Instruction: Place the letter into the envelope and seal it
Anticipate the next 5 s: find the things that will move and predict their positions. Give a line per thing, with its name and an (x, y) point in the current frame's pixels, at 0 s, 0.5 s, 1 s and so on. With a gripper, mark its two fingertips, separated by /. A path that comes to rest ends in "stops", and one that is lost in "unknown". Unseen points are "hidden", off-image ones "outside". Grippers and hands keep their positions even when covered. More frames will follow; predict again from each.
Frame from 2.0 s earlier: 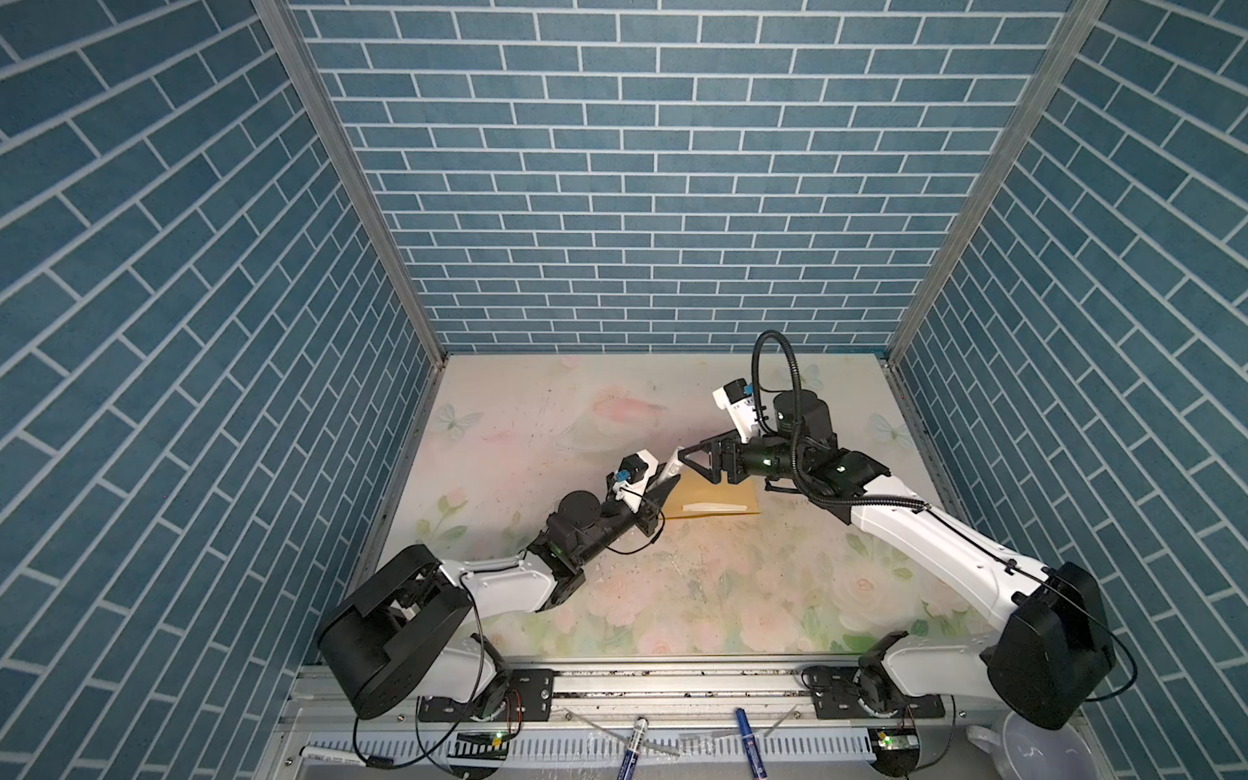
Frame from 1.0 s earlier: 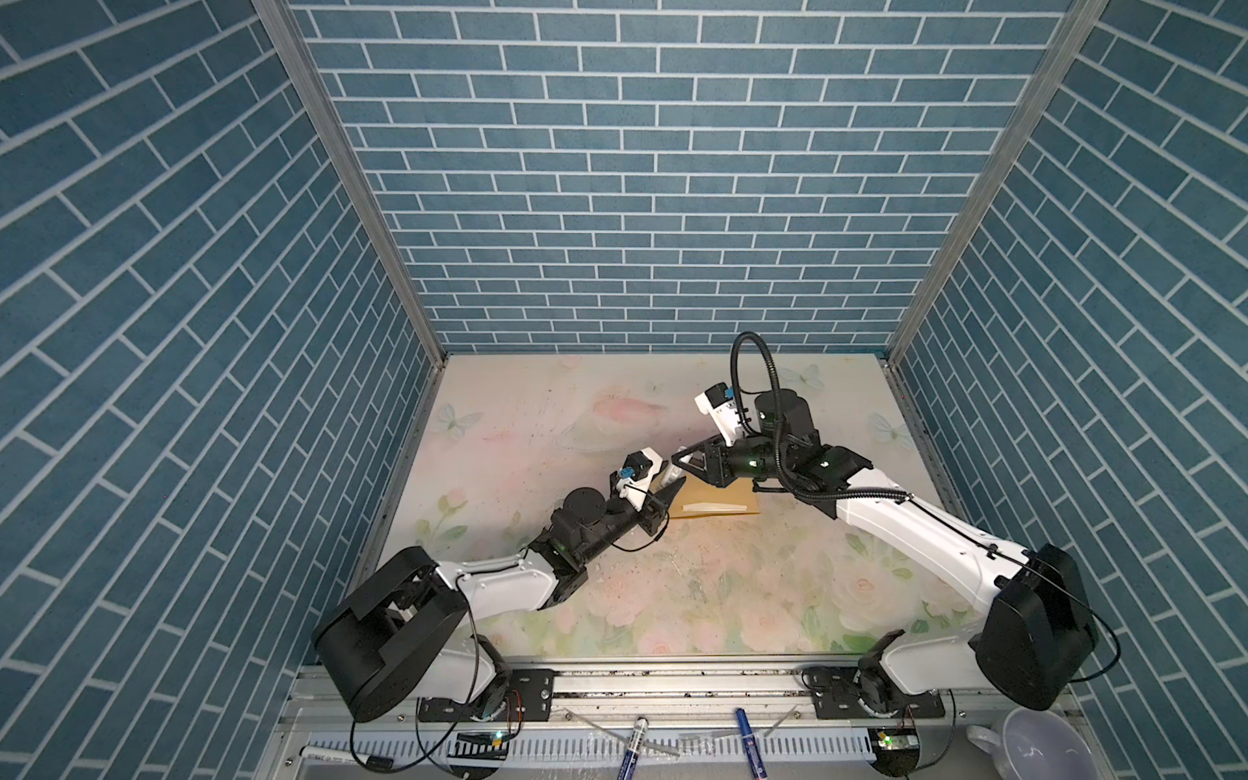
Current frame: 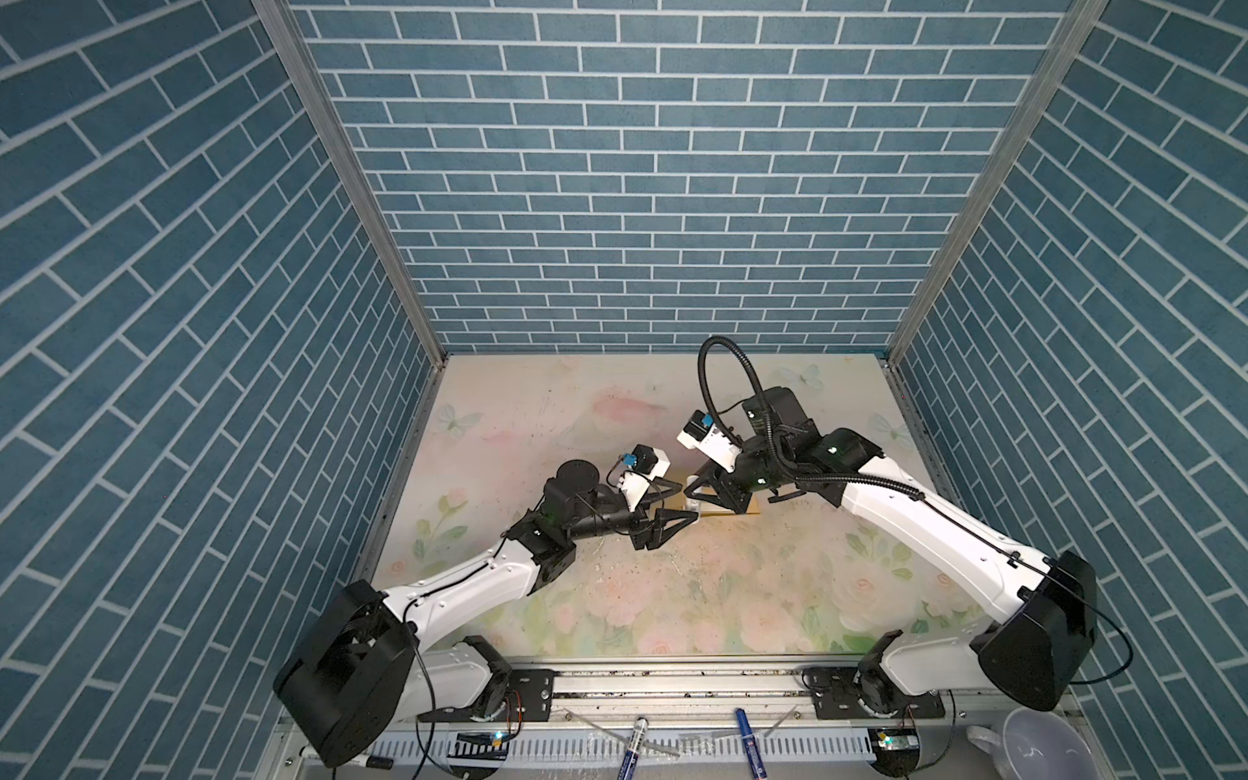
white glue stick: (692, 497) (690, 503) (689, 504) (689, 502) (687, 490) (679, 471) (670, 452) (667, 445) (667, 445) (665, 440) (665, 429)
robot's left gripper: (682, 488)/(696, 515) (689, 492)/(699, 512) (691, 492)/(700, 509) (694, 495)/(699, 505) (687, 473)/(694, 480) (666, 446)/(675, 446) (668, 443)/(675, 441) (669, 442)/(675, 439) (671, 443)/(677, 440) (670, 439)/(675, 436) (670, 426)/(675, 425)
robot's right gripper: (687, 493)/(691, 484) (683, 494)/(687, 484) (681, 497)/(685, 487) (679, 493)/(684, 484) (683, 477)/(697, 452) (694, 490)/(718, 459) (682, 472)/(701, 447) (679, 469)/(691, 453) (680, 467)/(690, 454) (679, 462)/(687, 452) (681, 448)/(685, 441)

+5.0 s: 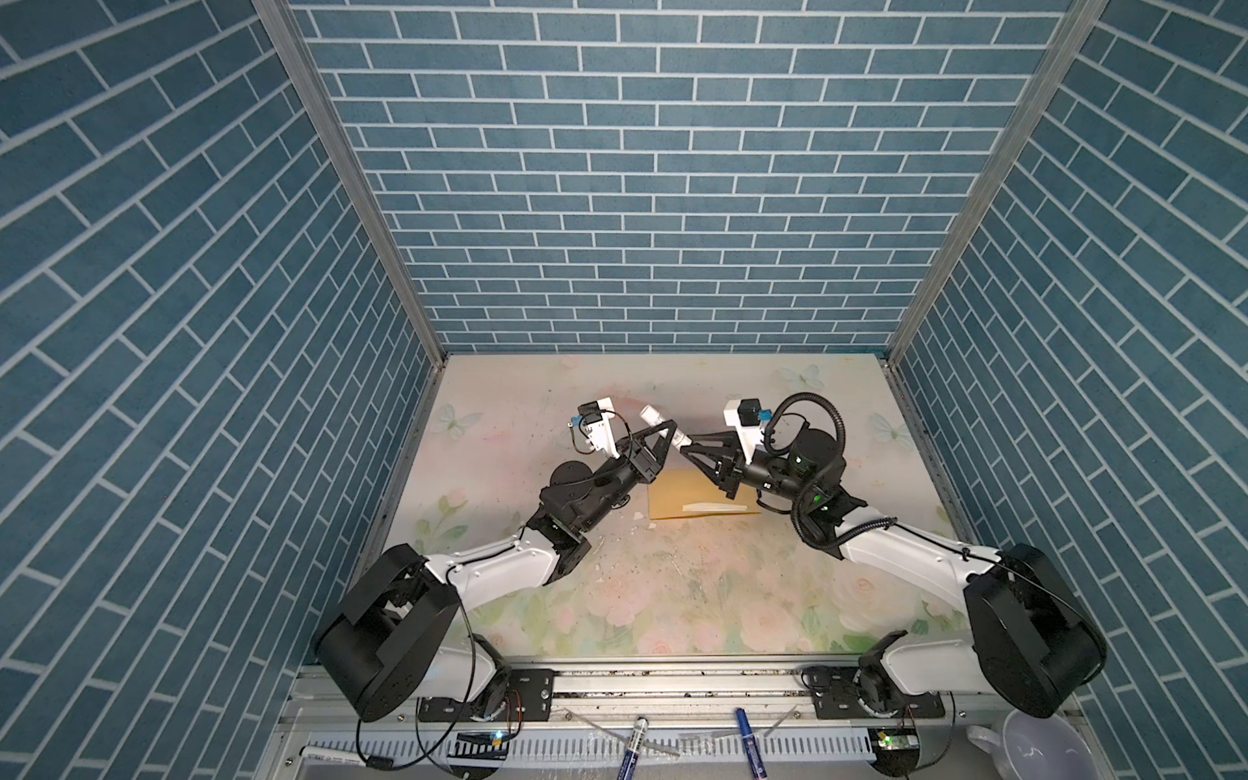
robot's right gripper: (681, 448)/(685, 441) (680, 452)/(687, 436) (685, 465)/(706, 437) (681, 458)/(693, 444) (682, 454)/(691, 444) (687, 438)/(690, 433) (708, 434)/(721, 415) (687, 463)/(708, 436) (684, 453)/(692, 444) (687, 444)/(694, 436) (690, 427)/(692, 424)

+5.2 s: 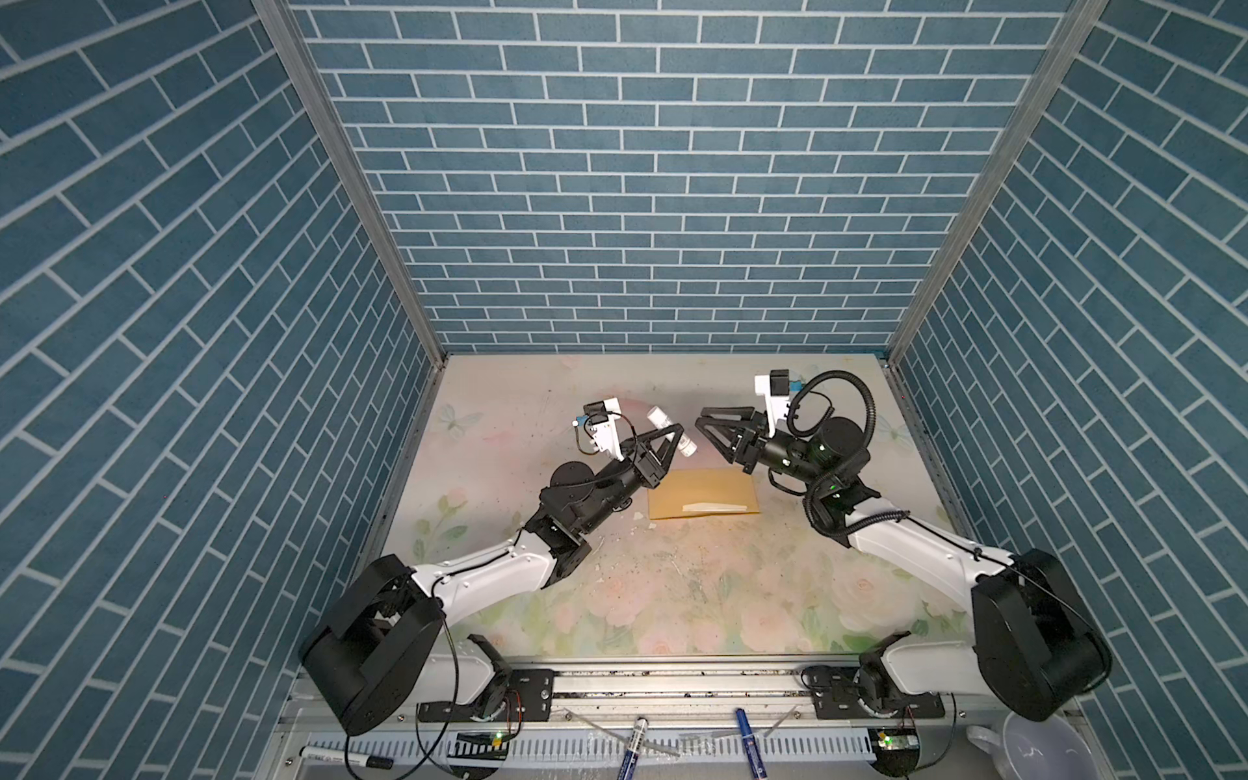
robot's right gripper: (697, 421)/(702, 412) (684, 465)/(708, 432) (681, 455)/(692, 442) (684, 449)/(693, 439) (681, 434)/(682, 431) (706, 442)/(726, 420) (682, 463)/(697, 446) (686, 448)/(696, 439) (687, 450)/(700, 438) (690, 448)/(698, 440) (698, 438)/(702, 432)

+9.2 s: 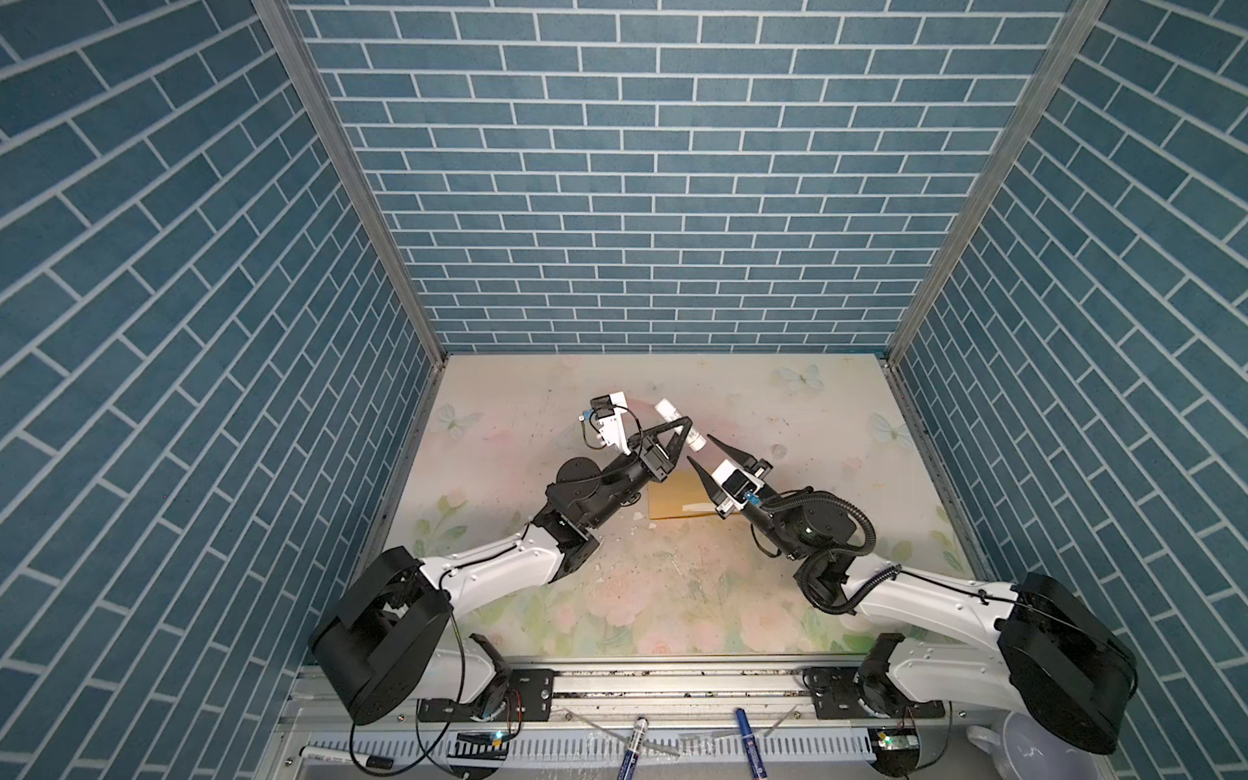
robot's right gripper: (689, 456)/(707, 437) (693, 450)/(703, 440) (692, 441)/(700, 433) (706, 408)/(708, 406) (689, 458)/(713, 427) (690, 447)/(705, 433) (692, 445)/(702, 435) (693, 439)/(701, 430) (694, 435)/(698, 429) (708, 443)/(730, 419) (696, 447)/(718, 425)

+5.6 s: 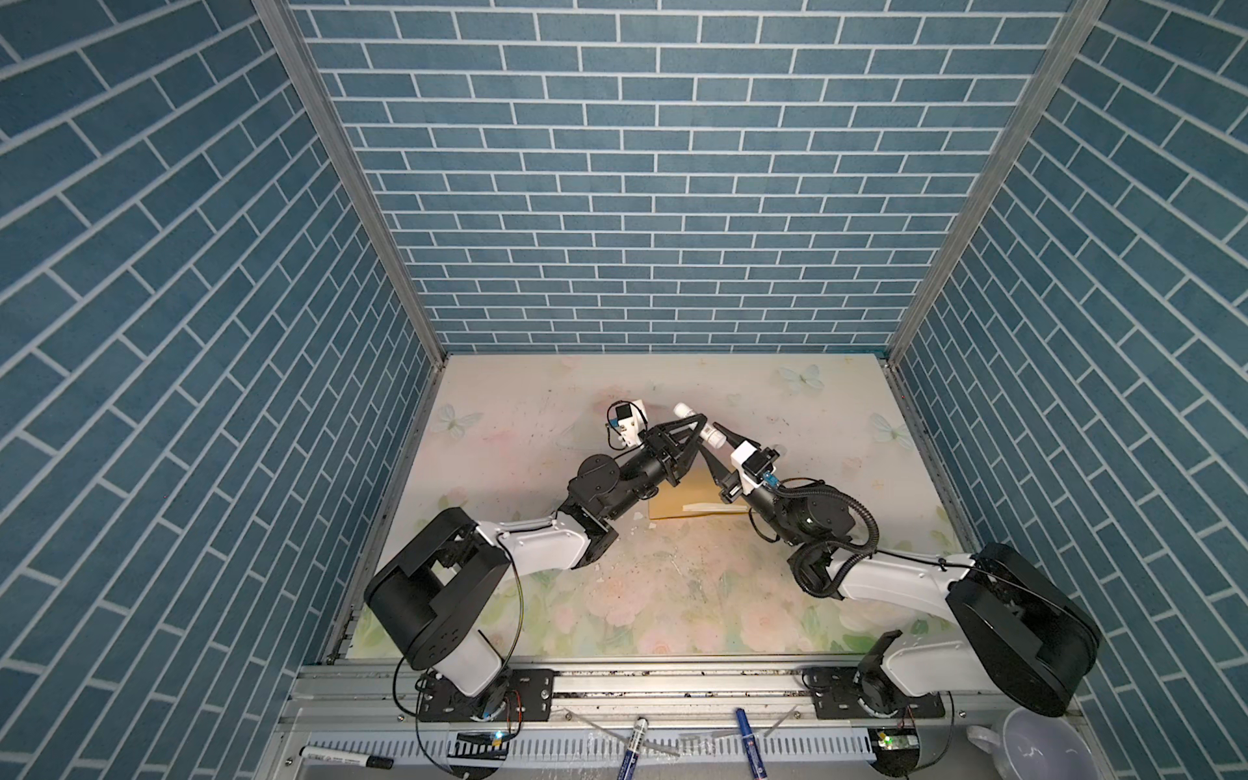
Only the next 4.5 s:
white glue stick: (698, 425) (700, 423) (718, 419) (733, 435) (730, 465) (720, 485) (716, 489) stops
robot's left gripper: (706, 425)/(705, 418) (708, 424)/(706, 417) (685, 427)/(700, 415) (661, 430)/(702, 466) (693, 457)/(719, 512) (703, 469)/(719, 508) (709, 486)/(714, 500) stops
robot's right gripper: (697, 441)/(713, 425) (700, 432)/(710, 423) (715, 428)/(726, 419) (737, 438)/(748, 429) (726, 471)/(734, 463) (715, 488)/(721, 479) (710, 491)/(717, 483) (706, 486)/(718, 469) (702, 486)/(709, 476) (703, 482)/(709, 474)

